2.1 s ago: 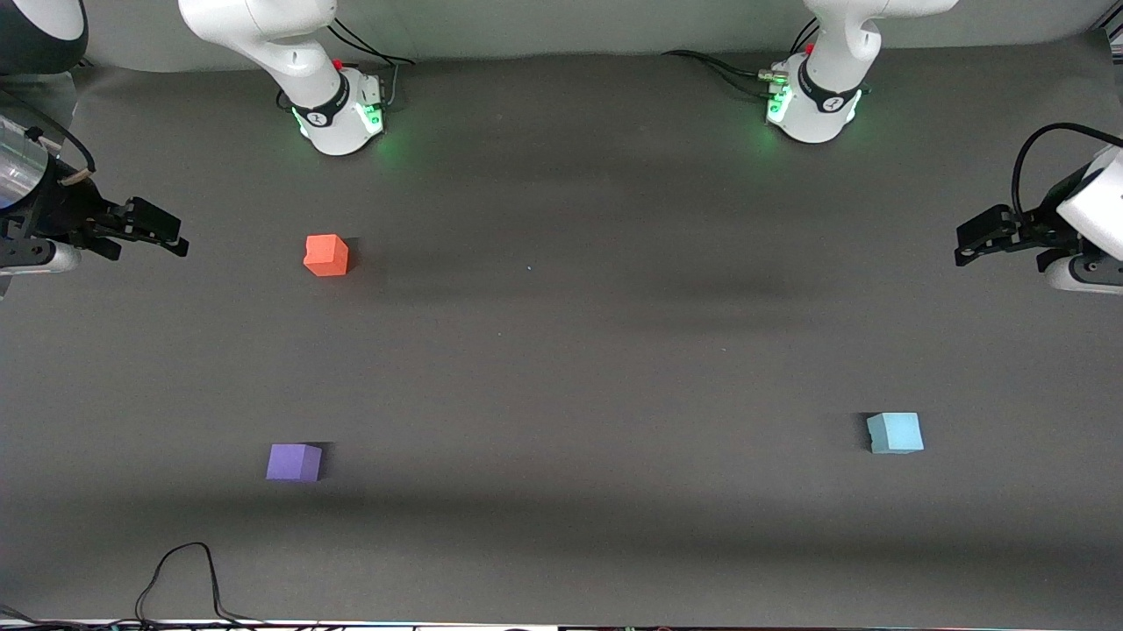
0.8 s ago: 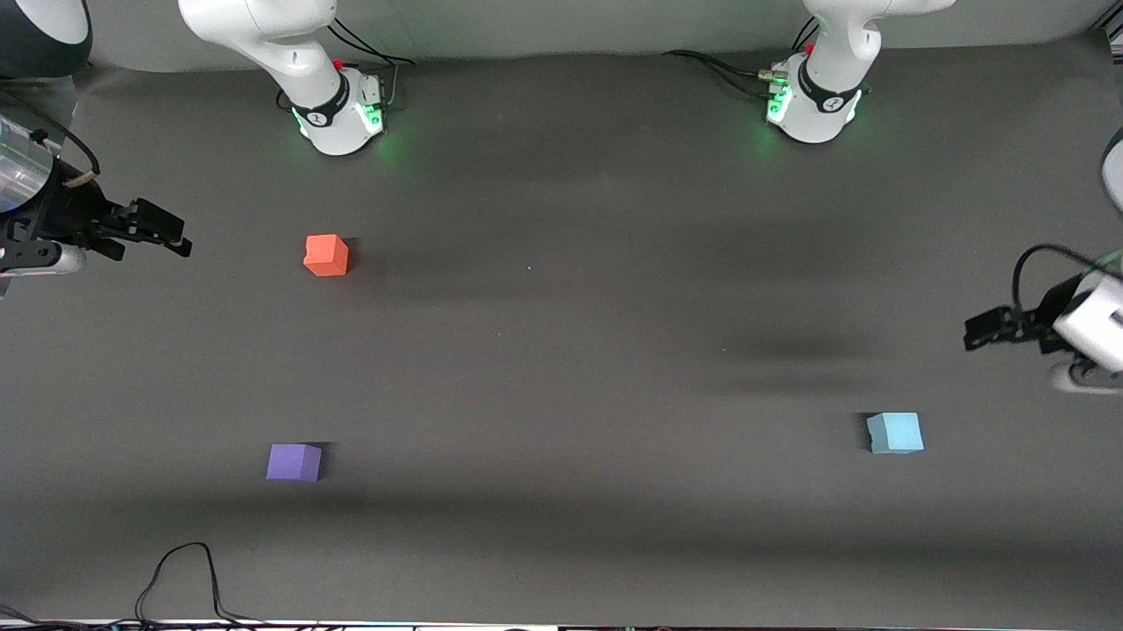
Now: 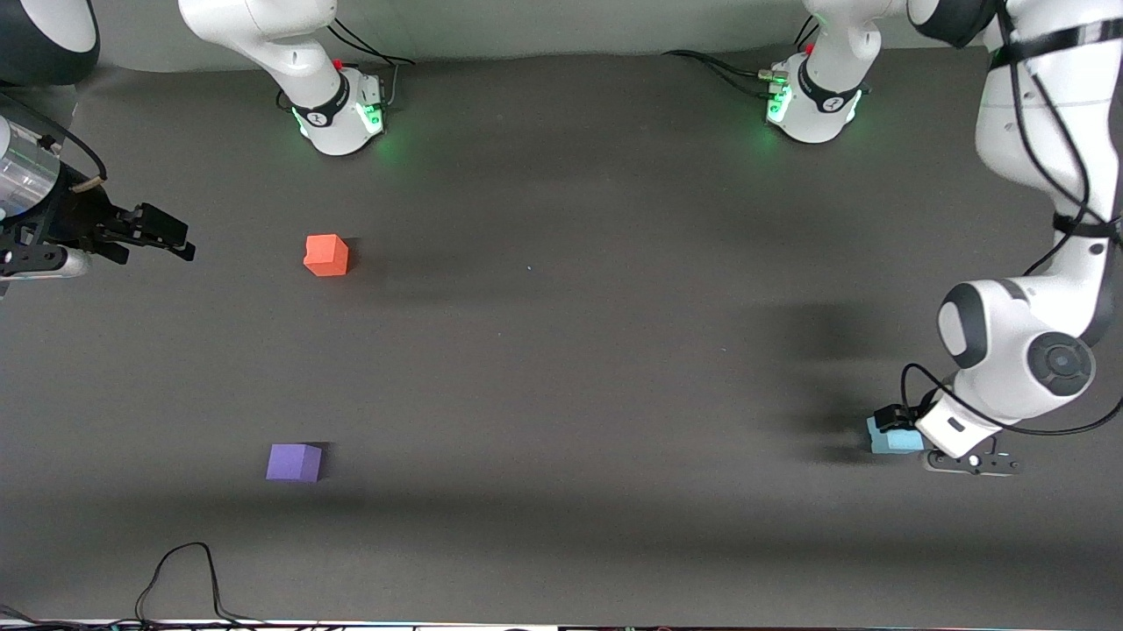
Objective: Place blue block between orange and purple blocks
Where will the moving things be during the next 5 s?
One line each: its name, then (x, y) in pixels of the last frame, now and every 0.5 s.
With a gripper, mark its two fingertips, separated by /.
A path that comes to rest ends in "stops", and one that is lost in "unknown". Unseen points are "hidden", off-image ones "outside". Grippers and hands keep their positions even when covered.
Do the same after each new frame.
light blue block: (895, 433) (895, 433) (897, 433) (910, 435) (890, 402) (730, 354) (569, 306) (545, 306) stops
robot's left gripper: (884, 427)/(937, 430) (870, 430)/(920, 433) (877, 432)/(907, 433) (896, 435)/(928, 437) (871, 401)/(907, 400) (649, 345)/(683, 340) (535, 297)/(565, 295) (523, 305)/(550, 304) (522, 314)/(555, 312) (515, 318)/(562, 315) (627, 370)/(684, 361)
robot's right gripper: (129, 257)/(190, 255) (129, 257)/(190, 254) (130, 257)/(191, 254) (134, 257)/(194, 254) (135, 258)/(195, 256) (136, 259)/(197, 256) (136, 259)/(197, 256) (141, 259)/(201, 256) (142, 260)/(202, 256) (142, 260)/(202, 256) (158, 259)/(219, 252)

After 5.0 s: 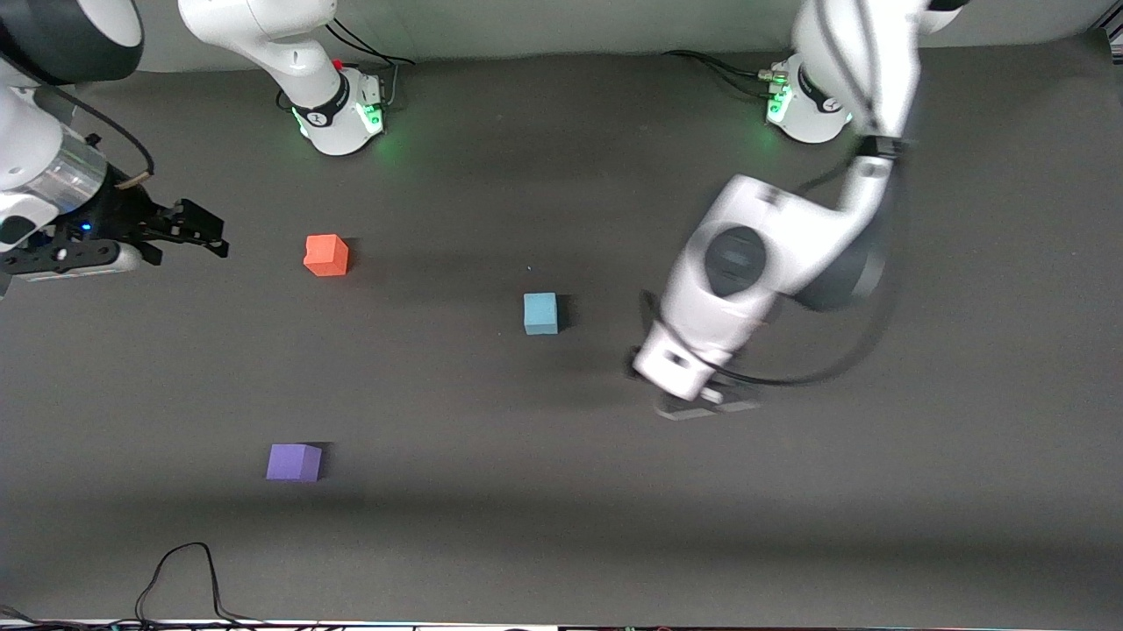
light blue block: (540, 314) (540, 314) (540, 314) (540, 314) (540, 314) (540, 314) (540, 314) (539, 317) (468, 320) (326, 324) (292, 336)
robot's left gripper: (643, 375)/(700, 366) (865, 387)/(925, 381) (976, 308)/(1045, 302) (966, 262)/(1039, 262) (965, 255)/(1042, 259) (961, 255)/(1038, 259) (960, 255)/(1036, 259) (955, 255)/(1031, 259) (955, 255)/(1031, 260) (955, 259)/(1031, 264) (957, 264)/(1033, 271)
robot's right gripper: (162, 259)/(223, 252) (264, 269)/(325, 265) (396, 290)/(452, 286) (471, 324)/(522, 321) (503, 319)/(550, 317) (516, 318)/(561, 318) (523, 315)/(558, 314) (521, 319)/(547, 320) (451, 318)/(481, 320) (304, 324)/(336, 325) (261, 335)/(290, 336)

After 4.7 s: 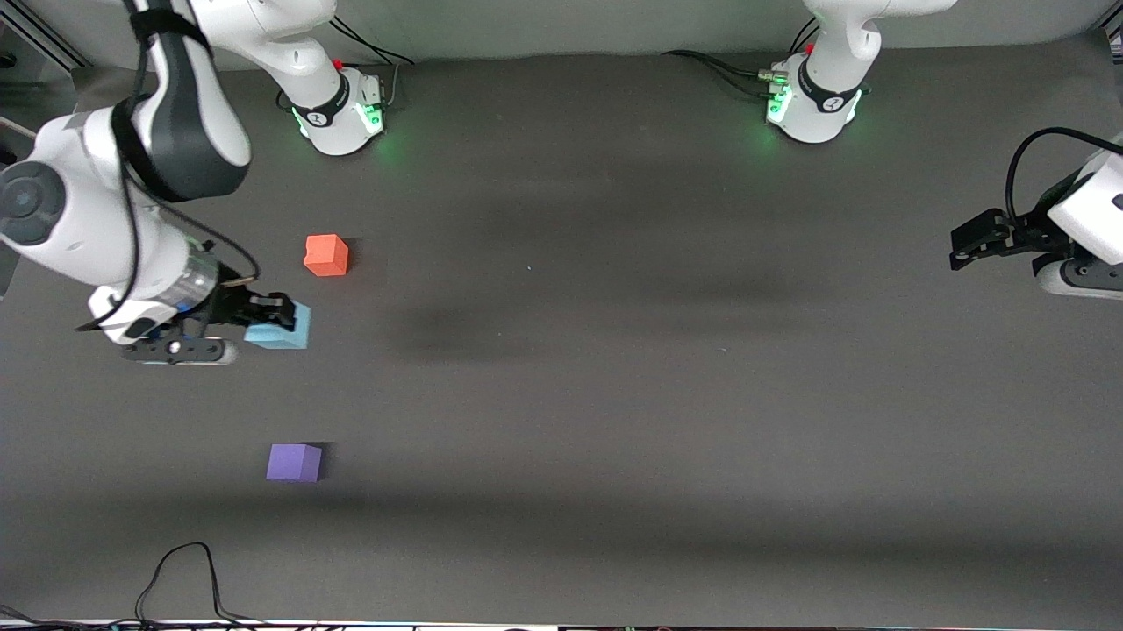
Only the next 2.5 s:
light blue block: (279, 324) (298, 341) (307, 346) (316, 351) stops
robot's right gripper: (261, 325)/(292, 325) (279, 340)/(307, 340) (300, 350)/(324, 350) (301, 353)/(327, 353) (280, 354)/(326, 355) (222, 312)/(274, 310)

